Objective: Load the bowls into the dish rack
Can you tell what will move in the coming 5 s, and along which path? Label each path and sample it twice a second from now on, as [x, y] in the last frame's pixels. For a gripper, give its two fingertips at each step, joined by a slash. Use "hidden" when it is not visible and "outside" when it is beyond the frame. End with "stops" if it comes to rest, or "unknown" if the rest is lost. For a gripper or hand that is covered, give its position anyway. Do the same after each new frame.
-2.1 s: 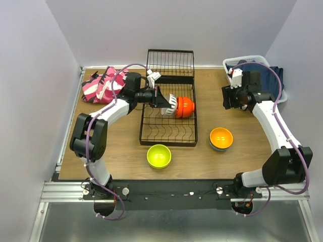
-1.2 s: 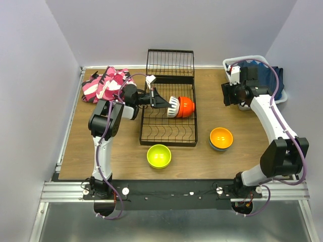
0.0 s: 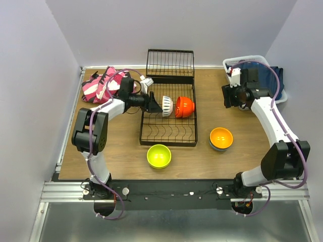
lime green bowl: [159, 156] [159, 156] [159, 156] [159, 156] [159, 156] [159, 155] [158, 150] [154, 123] [152, 105] [153, 100] [155, 103]
robot's left gripper: [159, 109]/[163, 110] [148, 114]/[151, 120] [145, 154]/[143, 164] [155, 158]/[152, 165] [153, 162]/[151, 165] [153, 164]/[152, 164] [152, 162]/[152, 162] [151, 129]/[151, 129] [152, 104]/[152, 104] [150, 96]/[150, 96] [151, 98]/[151, 98]
robot's right gripper: [225, 104]/[236, 101] [224, 107]/[235, 104] [222, 107]/[232, 104] [223, 112]/[234, 108] [223, 115]/[234, 111] [223, 115]/[234, 111] [223, 115]/[234, 112] [223, 113]/[234, 110] [224, 112]/[235, 109] [225, 111]/[236, 108] [224, 109]/[235, 106]

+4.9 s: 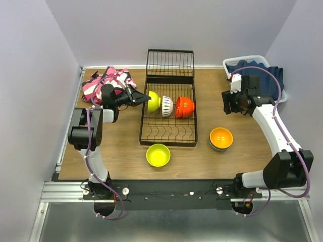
lime green bowl: [158, 155] [158, 155] [158, 155] [158, 155] [158, 155] [158, 155] [158, 155] [158, 155] [158, 155] [160, 153] [176, 137]
robot's left gripper: [150, 97]/[150, 97] [156, 101]/[156, 101] [154, 101]/[154, 101] [150, 102]/[152, 99] [133, 106]/[140, 106] [151, 140]/[151, 152] [156, 158]/[153, 167] [155, 163]/[153, 167] [153, 166]/[153, 167] [154, 164]/[154, 164] [174, 150]/[174, 150]
robot's right gripper: [224, 110]/[235, 106] [224, 109]/[235, 106] [224, 109]/[235, 106] [224, 109]/[235, 106] [224, 108]/[235, 105] [224, 113]/[235, 109] [226, 114]/[238, 110] [225, 118]/[237, 115] stops

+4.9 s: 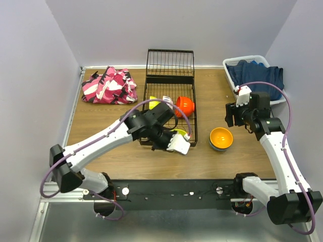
lime green bowl: [175, 139] [183, 122] [187, 122] [190, 124] [191, 125] [191, 125] [192, 125] [190, 127] [187, 127] [186, 127] [181, 128]
robot's left gripper: [171, 152]/[171, 152] [185, 123]/[185, 123] [191, 119]/[191, 119] [189, 121]/[189, 121] [193, 121]/[193, 121] [193, 120]/[193, 120] [193, 119]/[193, 119] [189, 122]/[189, 122] [188, 123]/[188, 122] [184, 124]/[187, 122] [180, 126]/[184, 123]

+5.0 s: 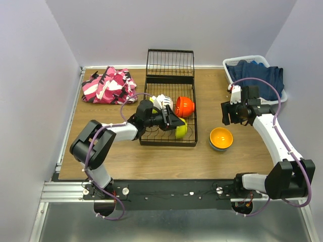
yellow-orange bowl: [221, 138] [221, 138] [221, 138] [221, 138] [221, 138] [221, 138] [221, 138] [218, 137] [198, 123] [178, 109] [166, 112]
robot's left gripper: [180, 126]/[185, 123] [168, 122]/[176, 120] [195, 106]/[196, 121] [206, 141]/[198, 149] [216, 143]/[209, 149] [216, 146]/[212, 150] [213, 148]/[212, 149] [214, 148]/[214, 148] [219, 142]/[219, 142] [183, 107]/[183, 107] [166, 113]/[166, 113]
robot's right gripper: [223, 121]/[235, 118] [224, 121]/[236, 118] [238, 115]/[253, 115] [254, 101]/[270, 106] [250, 104]/[266, 110] [251, 104]/[266, 110] [251, 103]/[266, 110] [252, 103]/[266, 110] [252, 103]/[266, 110] [252, 103]/[267, 110] [253, 109]/[268, 115]

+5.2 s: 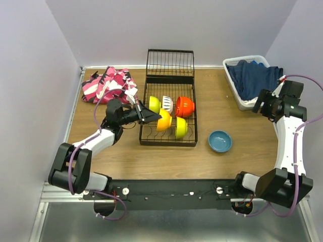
yellow-orange bowl: [164, 120] [165, 121] [168, 123] [170, 124] [169, 127] stops
robot's left gripper: [161, 116]/[161, 116] [161, 114]/[161, 114] [165, 118]/[165, 118] [169, 117]/[169, 117] [166, 120]/[166, 120] [163, 123]/[166, 118] [151, 117]/[158, 118] [199, 115]/[197, 129] [214, 144]/[209, 152] [217, 146]/[215, 150] [215, 149]/[215, 149]
robot's right gripper: [254, 109]/[269, 114] [255, 111]/[271, 115] [254, 116]/[270, 120] [254, 116]/[270, 121] [253, 118]/[269, 122] [252, 119]/[268, 124] [251, 118]/[266, 123] [252, 114]/[267, 120] [255, 112]/[270, 119] [249, 113]/[263, 119] [249, 111]/[264, 118]

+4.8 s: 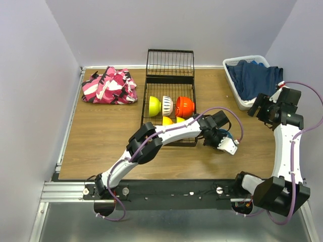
blue bowl: [222, 140] [220, 137] [188, 89] [165, 109] [156, 125] [156, 125] [157, 125] [157, 126] [157, 127] [153, 128] [152, 129]
robot's left gripper: [216, 148]/[215, 149] [215, 148]/[215, 148] [193, 98]/[193, 98] [164, 107]/[164, 107] [155, 117]/[155, 117] [156, 118]/[156, 118] [156, 116]/[156, 116] [159, 119]/[159, 119] [158, 117]/[158, 117] [153, 123]/[156, 118] [148, 124]/[153, 121]

